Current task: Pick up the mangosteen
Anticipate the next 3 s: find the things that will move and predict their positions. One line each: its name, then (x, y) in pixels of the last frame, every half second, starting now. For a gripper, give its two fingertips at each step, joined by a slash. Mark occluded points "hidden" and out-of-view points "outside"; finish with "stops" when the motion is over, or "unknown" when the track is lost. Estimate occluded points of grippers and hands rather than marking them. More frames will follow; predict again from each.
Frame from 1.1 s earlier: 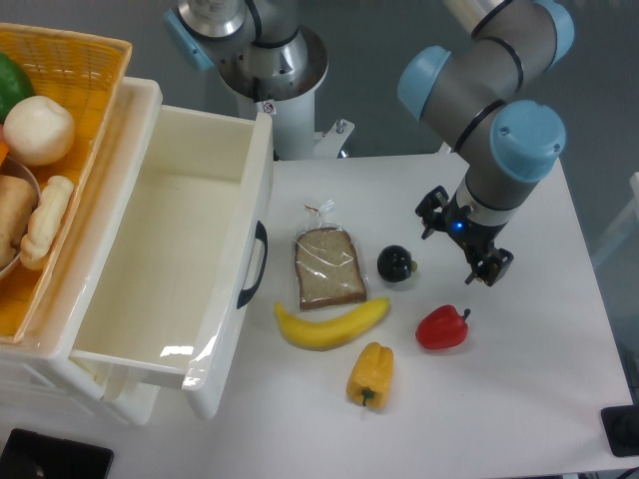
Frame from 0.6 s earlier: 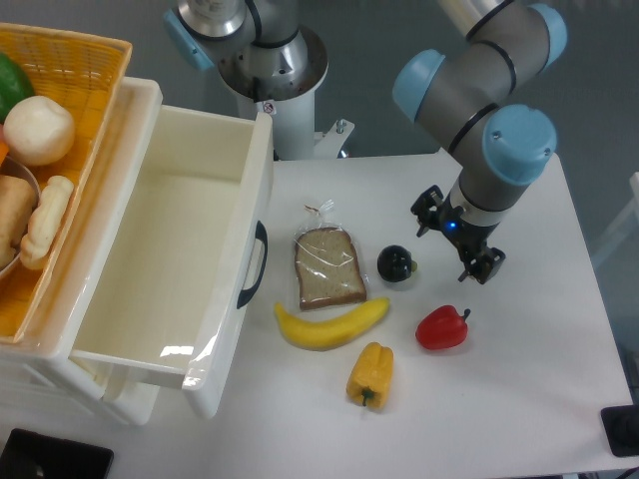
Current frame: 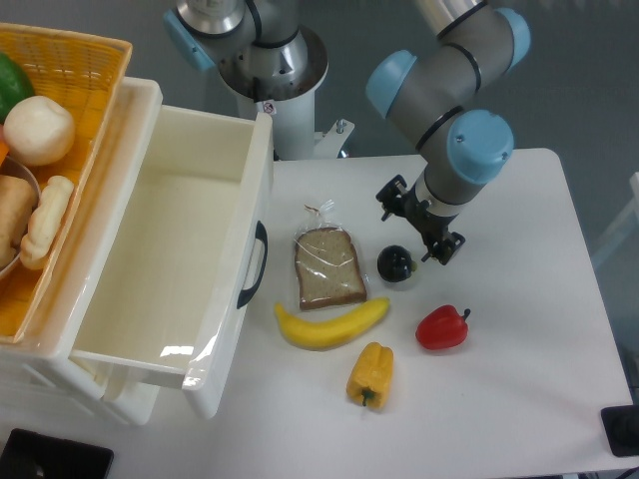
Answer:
dark mangosteen: (396, 263) (396, 263) (396, 263) (396, 263) (400, 265) (412, 272) (441, 282)
gripper: (425, 254)/(389, 217) (421, 257)/(384, 222) (425, 274)/(389, 239) (417, 282)/(381, 247) (404, 275)/(384, 255) (413, 276)/(410, 272) (445, 284)/(445, 284)

